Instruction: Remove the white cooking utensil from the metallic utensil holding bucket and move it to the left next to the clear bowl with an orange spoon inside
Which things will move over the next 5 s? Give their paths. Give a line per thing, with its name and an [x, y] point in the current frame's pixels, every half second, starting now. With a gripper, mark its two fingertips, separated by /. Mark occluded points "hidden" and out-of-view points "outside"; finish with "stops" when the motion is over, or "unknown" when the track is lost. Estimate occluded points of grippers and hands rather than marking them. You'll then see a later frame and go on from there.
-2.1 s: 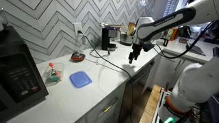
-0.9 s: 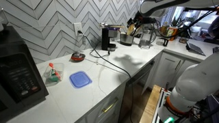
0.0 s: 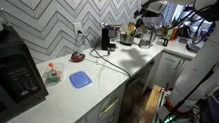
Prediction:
gripper: [141, 18]/[134, 18] [139, 23]/[132, 24] [138, 27]/[132, 28] [135, 26]/[129, 28] [132, 29]/[127, 31] [132, 28]/[127, 31] [133, 30]/[128, 34] [132, 32]/[127, 35] [134, 35]/[129, 37] [134, 36]/[129, 37] [134, 34]/[128, 34]

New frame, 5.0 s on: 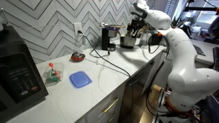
white plastic ladle: [129, 37] [129, 37] [129, 37] [129, 37] [128, 37] [125, 36] [125, 30] [123, 23] [120, 16] [112, 9] [101, 4]
gripper: [134, 34]/[128, 34] [131, 38]/[126, 37] [131, 37]/[127, 36] [132, 38]/[127, 36] [130, 40]/[126, 39] [129, 40]/[127, 39] [127, 33]/[126, 33] [125, 26]/[125, 26] [122, 22]/[122, 22] [115, 14]/[115, 14] [104, 9]/[103, 9]

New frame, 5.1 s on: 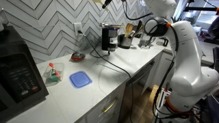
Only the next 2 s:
white plastic ladle: [100, 3] [92, 6] [76, 13] [66, 30] [61, 48]
gripper: [103, 9]/[103, 9] [97, 13]/[97, 13] [83, 22]/[83, 22] [70, 39]/[69, 39] [66, 53]/[65, 53]

